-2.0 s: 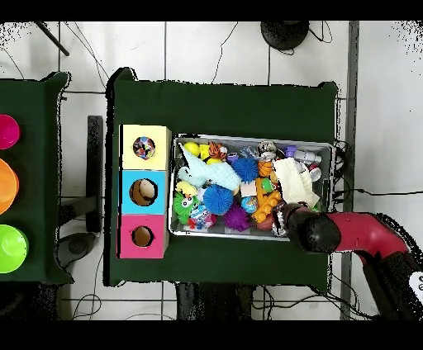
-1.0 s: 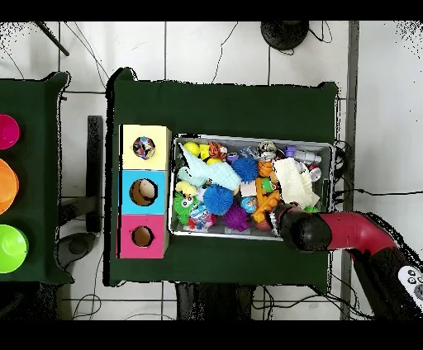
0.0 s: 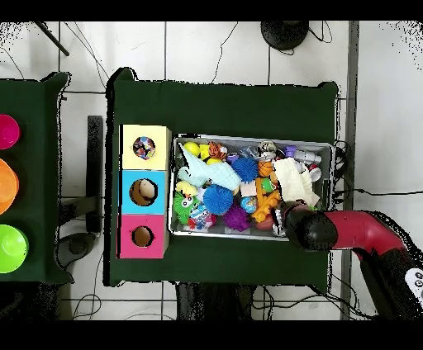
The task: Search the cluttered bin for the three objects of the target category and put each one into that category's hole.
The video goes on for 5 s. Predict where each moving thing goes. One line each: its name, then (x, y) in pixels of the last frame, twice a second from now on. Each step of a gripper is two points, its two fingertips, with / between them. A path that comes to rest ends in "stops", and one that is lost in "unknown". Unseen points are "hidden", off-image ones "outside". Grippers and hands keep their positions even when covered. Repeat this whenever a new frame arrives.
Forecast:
colorful candy packet: hidden hidden hidden (286, 213) (285, 212) (284, 212) (283, 212) (277, 209) (266, 201) (243, 194) (211, 194)
gripper: (275, 206)/(287, 201) (278, 204)/(290, 200) (276, 205)/(288, 201) (277, 210)/(288, 206) (275, 214)/(286, 210) (276, 208)/(278, 208) (277, 210)/(277, 210) (272, 215)/(272, 215) (261, 212)/(261, 212) (239, 205)/(239, 205) (204, 205)/(204, 205)

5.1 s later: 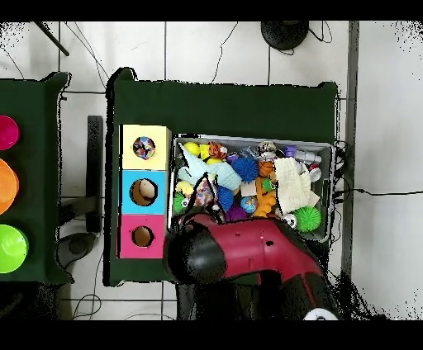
colorful candy packet: (204, 195) (175, 206) (162, 209) (151, 199) (143, 180) (139, 157) (139, 152) (140, 146) (142, 143) stops
gripper: (202, 205)/(202, 205) (172, 216)/(172, 216) (156, 223)/(156, 223) (146, 212)/(146, 212) (136, 194)/(136, 194) (129, 175)/(129, 175) (130, 165)/(130, 165) (137, 160)/(137, 160) (143, 156)/(143, 156) (148, 157)/(148, 157) (149, 155)/(149, 155)

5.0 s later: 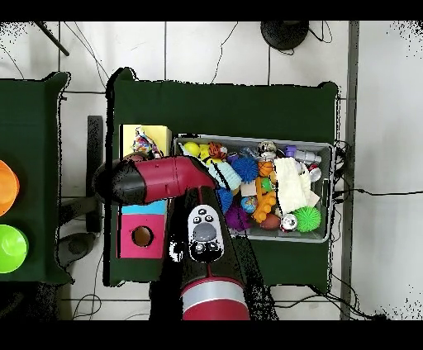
gripper: (149, 156)/(149, 156) (149, 155)/(149, 155) (147, 152)/(147, 152) (147, 150)/(147, 150) (150, 143)/(150, 143) (152, 141)/(152, 141) (153, 140)/(153, 140) (146, 139)/(156, 139) (146, 139)/(155, 139) (155, 140)/(155, 140) (154, 143)/(154, 143)

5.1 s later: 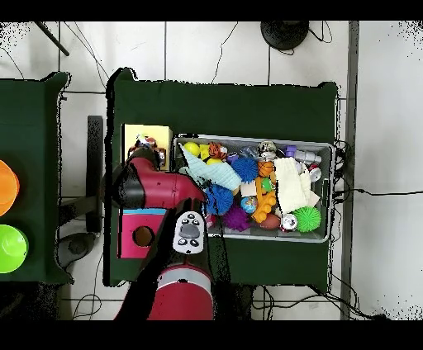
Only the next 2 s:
gripper: (154, 143)/(154, 143) (149, 152)/(149, 152) (151, 154)/(151, 154) (152, 155)/(152, 155) (135, 164)/(135, 164)

